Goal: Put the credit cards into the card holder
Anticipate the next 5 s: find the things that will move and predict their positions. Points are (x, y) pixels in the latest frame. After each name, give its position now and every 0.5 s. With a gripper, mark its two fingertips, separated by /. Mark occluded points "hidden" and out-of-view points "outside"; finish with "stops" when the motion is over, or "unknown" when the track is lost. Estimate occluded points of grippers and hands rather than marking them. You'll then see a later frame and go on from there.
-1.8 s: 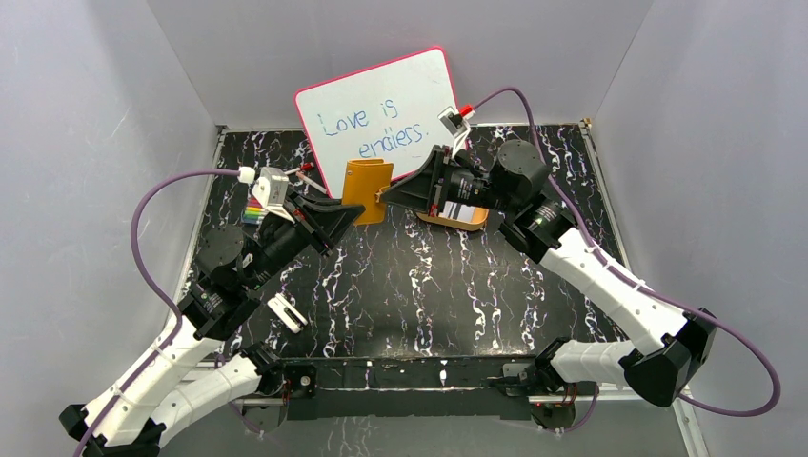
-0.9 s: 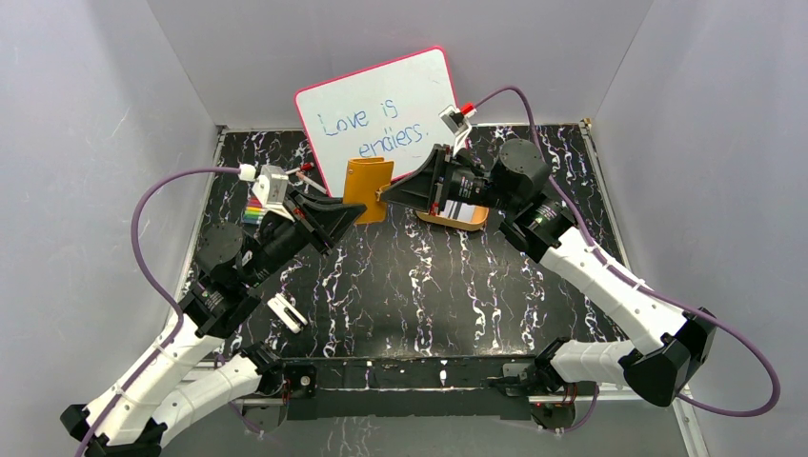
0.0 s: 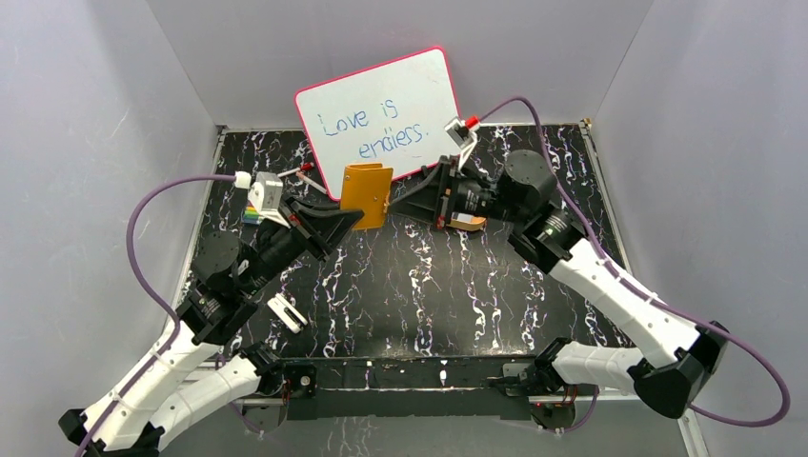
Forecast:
orange card holder: (365, 197) (380, 250) (387, 286) (391, 285) (396, 282) stops
robot's left gripper: (362, 207)/(364, 209) (386, 260)/(388, 260) (381, 296)/(383, 295) (382, 291)/(384, 290) (394, 287)/(396, 285) stops
robot's right gripper: (387, 206)/(387, 206) (414, 260)/(414, 260) (425, 294)/(425, 294) (433, 312)/(433, 312) (389, 252)/(414, 253) (400, 268)/(413, 268) (403, 271)/(414, 271) (406, 273)/(411, 273) stops

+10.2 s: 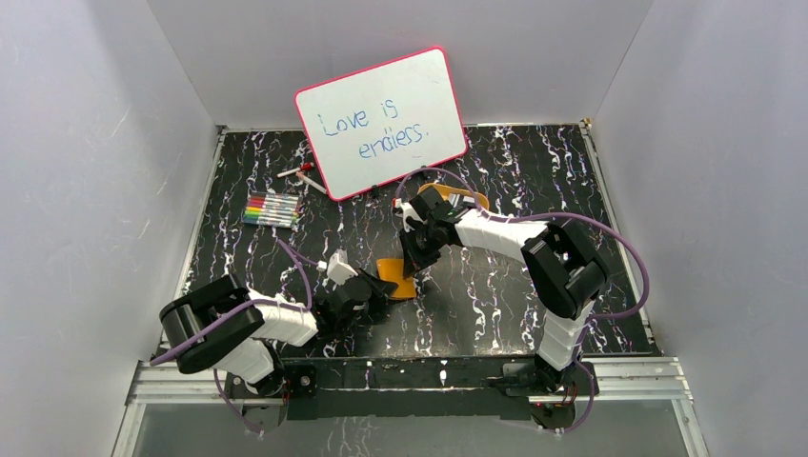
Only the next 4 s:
robot's left gripper: (392, 286)/(393, 285) (391, 286)/(393, 285) (391, 286)/(393, 285) (391, 286)/(393, 285) (391, 286)/(393, 285) (391, 286)/(393, 285) (389, 286)/(391, 284) (382, 290)/(391, 282) (350, 300)/(376, 283)
robot's right gripper: (404, 276)/(404, 276) (403, 275)/(403, 275) (403, 275)/(403, 275) (402, 276)/(402, 276) (400, 275)/(400, 275) (400, 275)/(400, 275) (397, 276)/(397, 276) (384, 274)/(398, 270) (404, 255)/(427, 249)

